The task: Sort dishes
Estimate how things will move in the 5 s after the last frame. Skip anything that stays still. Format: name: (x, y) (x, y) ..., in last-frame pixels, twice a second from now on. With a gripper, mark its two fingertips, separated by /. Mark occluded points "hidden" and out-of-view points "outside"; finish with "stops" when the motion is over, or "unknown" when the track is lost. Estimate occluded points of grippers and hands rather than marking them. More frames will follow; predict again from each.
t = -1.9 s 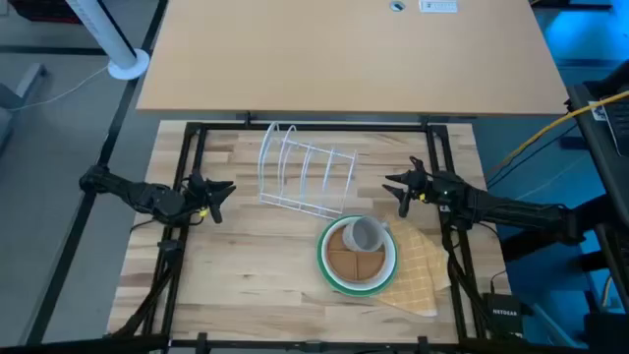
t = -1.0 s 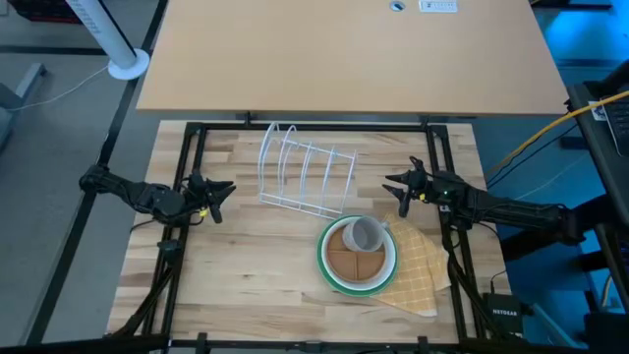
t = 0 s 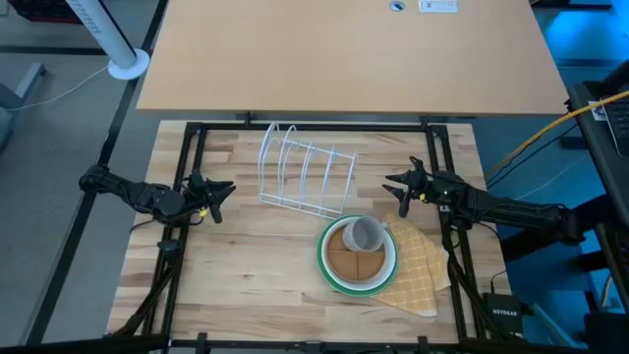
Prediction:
robot's left gripper: (234, 184)/(236, 187) (234, 184)/(236, 187) (234, 184)/(236, 187) (235, 181)/(237, 184) (238, 182)/(238, 184) (249, 189)/(249, 192) (275, 203)/(276, 207) (324, 210)/(325, 215) (350, 224)/(350, 230) (360, 222)/(360, 228) (356, 222)/(353, 234)

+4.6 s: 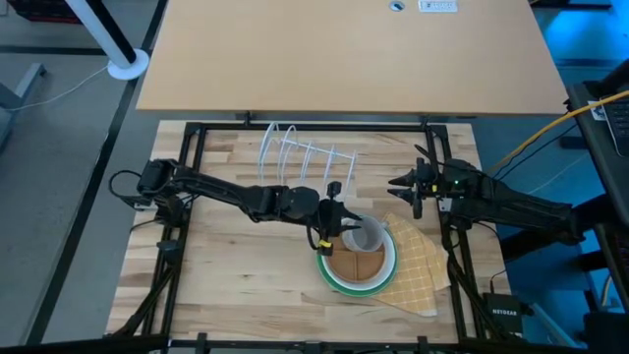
gray mug: (365, 234) (365, 234) (365, 234) (364, 233) (360, 232) (357, 229) (360, 228) (344, 226) (310, 228) (282, 230) hidden
robot's left gripper: (362, 221)/(361, 227) (357, 225)/(353, 239) (362, 239)/(355, 252) (356, 235)/(348, 247) (352, 236)/(343, 247) (352, 243)/(346, 248) (358, 242)/(357, 243) (342, 246)/(342, 246) (297, 245)/(297, 245) (281, 257)/(281, 257) (251, 225)/(251, 225)

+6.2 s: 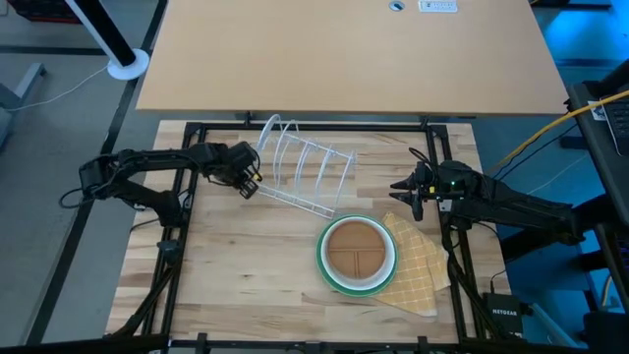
robot's left gripper: (244, 181)/(244, 181) (243, 179)/(245, 181) (243, 179)/(245, 181) (240, 178)/(246, 183) (237, 173)/(245, 180) (249, 174)/(258, 178) (306, 210)/(310, 216) (322, 237)/(327, 243) (323, 245)/(328, 251) (337, 255)/(340, 266) (335, 253)/(332, 266)

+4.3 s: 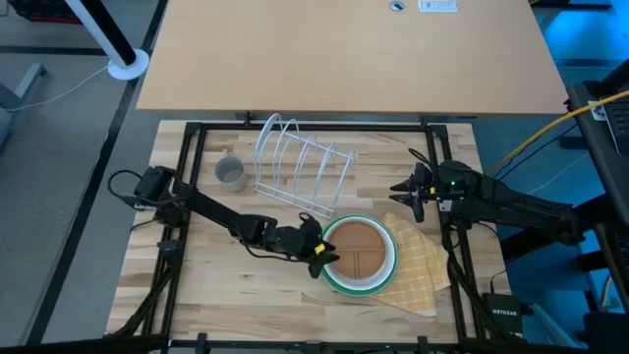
brown divided plate: (356, 251) (356, 251) (356, 251) (356, 251) (356, 251) (354, 247) (353, 241) (354, 236) (352, 211) (349, 180) (349, 166)
robot's left gripper: (336, 251)/(340, 259) (335, 253)/(333, 266) (336, 261)/(332, 273) (338, 260)/(334, 269) (337, 261)/(334, 268) (335, 263)/(331, 270) (338, 267)/(338, 267) (348, 266)/(348, 266) (357, 243)/(357, 243) (357, 203)/(357, 203) (360, 180)/(360, 180)

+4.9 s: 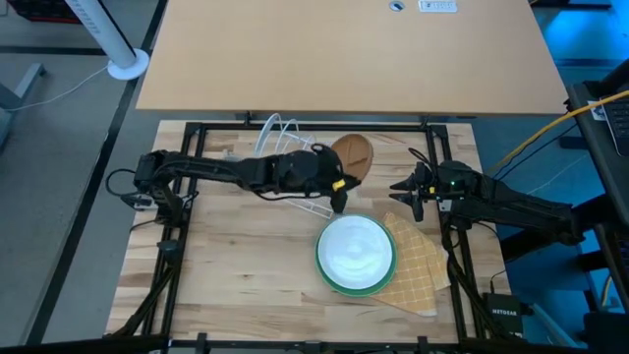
brown divided plate: (349, 165) (349, 168) (348, 169) (350, 168) (343, 169) (339, 167) (336, 167) (330, 172) stops
robot's left gripper: (360, 181)/(360, 181) (363, 187)/(363, 187) (363, 185)/(364, 186) (365, 182)/(366, 182) (358, 173)/(358, 173) (355, 171)/(355, 172) (344, 168)/(344, 168) (329, 175)/(332, 176) (328, 174)/(333, 178) (335, 182)/(337, 188) (334, 240)/(332, 250)

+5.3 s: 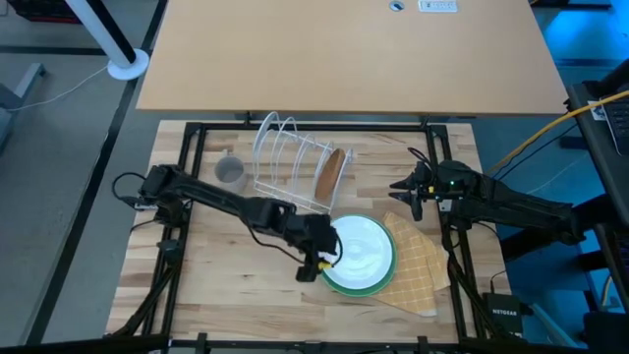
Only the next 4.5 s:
robot's left gripper: (336, 255)/(333, 265) (335, 263)/(330, 272) (335, 263)/(331, 272) (332, 267)/(327, 275) (332, 268)/(326, 276) (335, 267)/(329, 274) (337, 257)/(332, 264) stops
robot's right gripper: (389, 195)/(390, 187) (390, 197)/(391, 190) (390, 197)/(391, 190) (390, 198)/(391, 191) (390, 198)/(391, 191) (391, 198)/(393, 193) (390, 207)/(393, 202) (387, 208)/(390, 203) (384, 214)/(387, 209) (383, 217)/(385, 212)

